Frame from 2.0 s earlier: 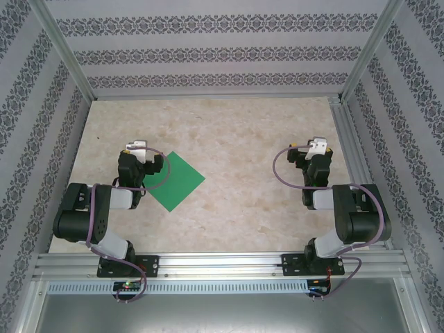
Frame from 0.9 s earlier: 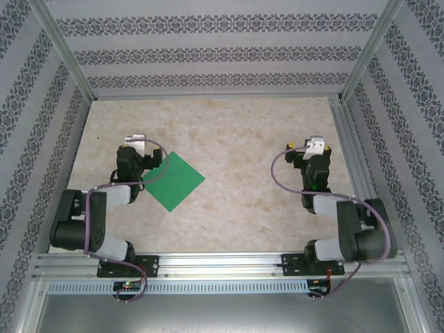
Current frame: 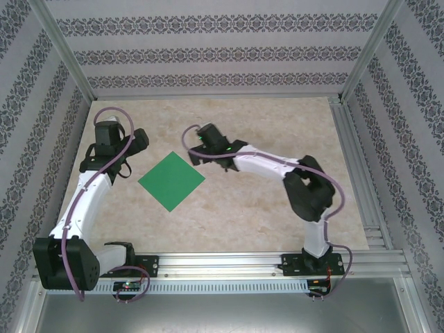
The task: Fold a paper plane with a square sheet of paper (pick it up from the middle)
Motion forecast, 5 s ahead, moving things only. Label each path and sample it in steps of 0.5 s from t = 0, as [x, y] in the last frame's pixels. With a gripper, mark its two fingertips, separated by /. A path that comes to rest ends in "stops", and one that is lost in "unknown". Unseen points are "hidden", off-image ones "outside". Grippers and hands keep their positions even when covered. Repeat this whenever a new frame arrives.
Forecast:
green paper sheet: [171, 181] [171, 181] [181, 171] [217, 164] [232, 161] stops
robot's left gripper: [118, 147]/[141, 136] [114, 151]/[136, 138] [113, 152]/[134, 138] [114, 153]/[135, 139] [120, 155]/[140, 142] [122, 154]/[143, 142] stops
robot's right gripper: [195, 153]/[217, 145] [178, 175]/[195, 160] [192, 166]/[211, 154] [240, 159]/[262, 156] [223, 152]/[245, 149] [223, 161]/[244, 155] stops

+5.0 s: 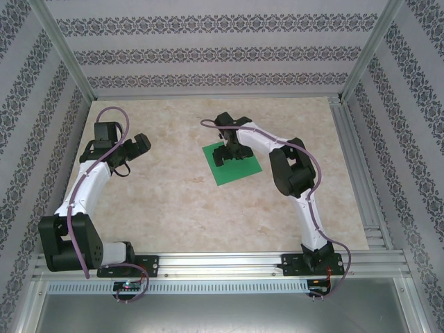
green paper sheet: [232, 161] [232, 161] [233, 164] [235, 167] [235, 169] stops
robot's left gripper: [125, 156]/[145, 144] [125, 157]/[146, 144] [130, 158]/[150, 146] [160, 166]/[180, 157] [202, 179]/[211, 175] [220, 174]/[221, 173] [220, 176]/[220, 175] [220, 176]/[220, 176] [218, 175]/[220, 175] [218, 171]/[218, 171] [219, 171]/[219, 171]
robot's right gripper: [221, 164]/[242, 158] [223, 164]/[240, 159] [225, 164]/[240, 160] [225, 172]/[242, 170] [231, 170]/[251, 170] [234, 167]/[251, 168] [233, 167]/[249, 170] [231, 168]/[248, 171] [230, 157]/[247, 159] [229, 161]/[246, 163] [225, 163]/[241, 165]

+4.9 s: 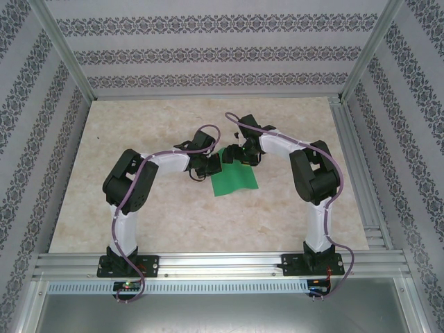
green paper sheet: [232, 171] [233, 171] [214, 161] [214, 162] [215, 163] [219, 166] [227, 168] [236, 169] [240, 171] stops
robot's left gripper: [219, 171]/[219, 171] [221, 172]/[222, 172] [198, 163]/[202, 160] [199, 168]/[207, 161] [204, 168]/[210, 162] [208, 165]/[210, 162] [219, 167]/[219, 166] [224, 166]/[225, 166] [235, 165]/[235, 165] stops
robot's right gripper: [225, 162]/[241, 164] [227, 165]/[236, 166] [215, 152]/[220, 155] [212, 157]/[217, 161] [216, 155]/[220, 160] [219, 155]/[223, 161] [224, 155]/[234, 164] [236, 155]/[251, 166] [243, 163]/[257, 171] [238, 167]/[247, 174] [241, 164]/[252, 170]

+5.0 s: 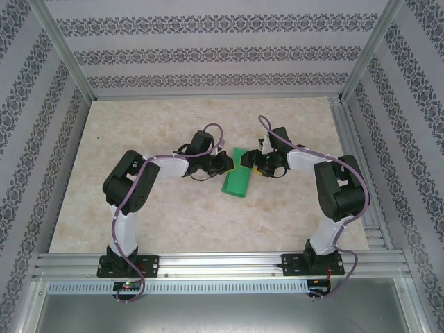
robot's left gripper: [234, 168]/[235, 168] [235, 169]/[235, 169] [233, 170]/[234, 169] [219, 167]/[227, 163] [215, 168]/[224, 164] [215, 170]/[224, 166] [215, 170]/[224, 166] [219, 169]/[227, 166] [229, 171]/[233, 170] [231, 175]/[233, 174] [230, 176]/[231, 176]

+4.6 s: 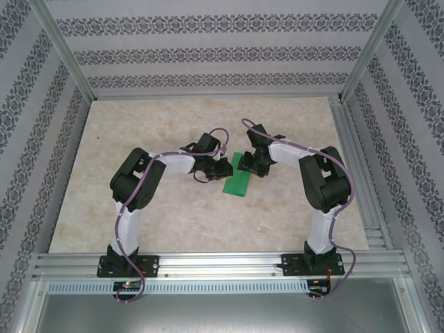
robot's right gripper: [242, 171]/[252, 175] [242, 171]/[252, 175] [241, 170]/[252, 174] [243, 163]/[252, 167] [239, 171]/[243, 173] [240, 174]/[244, 176] [240, 184]/[243, 186] [241, 185]/[243, 186] [238, 192]/[240, 194] [239, 194]/[241, 195] [244, 165]/[246, 166]

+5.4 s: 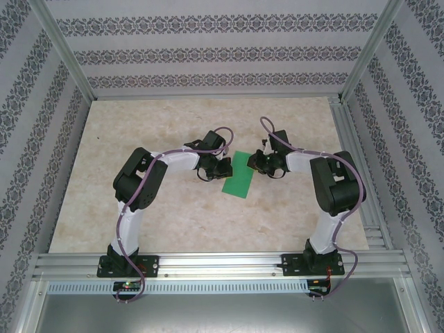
green paper sheet: [240, 174] [240, 173] [240, 174] [240, 174] [240, 174] [239, 174] [234, 175] [222, 173] stops
robot's left gripper: [230, 176]/[230, 176] [230, 176]/[230, 176] [230, 176]/[230, 176] [230, 176]/[230, 176] [230, 177]/[230, 176] [230, 177]/[230, 176] [224, 181]/[226, 181] [218, 175]/[220, 174] [218, 178]/[219, 177] [221, 172]/[222, 171] [223, 162]/[224, 162]
robot's right gripper: [247, 165]/[250, 167] [248, 157]/[250, 159] [250, 157]/[253, 158] [251, 150]/[253, 151] [251, 155]/[254, 157] [245, 163]/[248, 164] [237, 169]/[240, 170] [225, 165]/[228, 166] [229, 173]/[231, 174] [227, 173]/[229, 174] [224, 176]/[226, 177]

